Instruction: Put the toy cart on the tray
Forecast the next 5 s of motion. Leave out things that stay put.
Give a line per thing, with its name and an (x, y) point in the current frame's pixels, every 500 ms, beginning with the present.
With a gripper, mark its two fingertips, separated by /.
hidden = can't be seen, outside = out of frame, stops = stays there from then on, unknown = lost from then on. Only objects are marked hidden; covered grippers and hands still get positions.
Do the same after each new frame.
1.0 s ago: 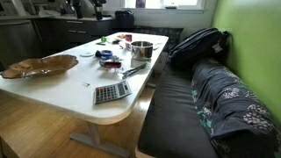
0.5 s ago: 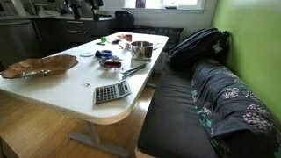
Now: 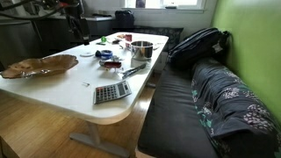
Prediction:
red toy cart: (112, 65) (112, 65) (112, 65) (112, 65) (113, 66) (116, 68) (116, 66) (103, 53) (63, 48) (45, 48) (49, 54)
gripper: (87, 46)/(79, 41) (100, 60)/(97, 53) (102, 60)/(101, 52) (104, 62)/(107, 55) (109, 65)/(112, 59) (112, 66)/(113, 63) (113, 64)/(114, 63) (100, 51)/(100, 50) (56, 46)/(56, 46) (36, 45)/(35, 44) (42, 51)/(40, 50)

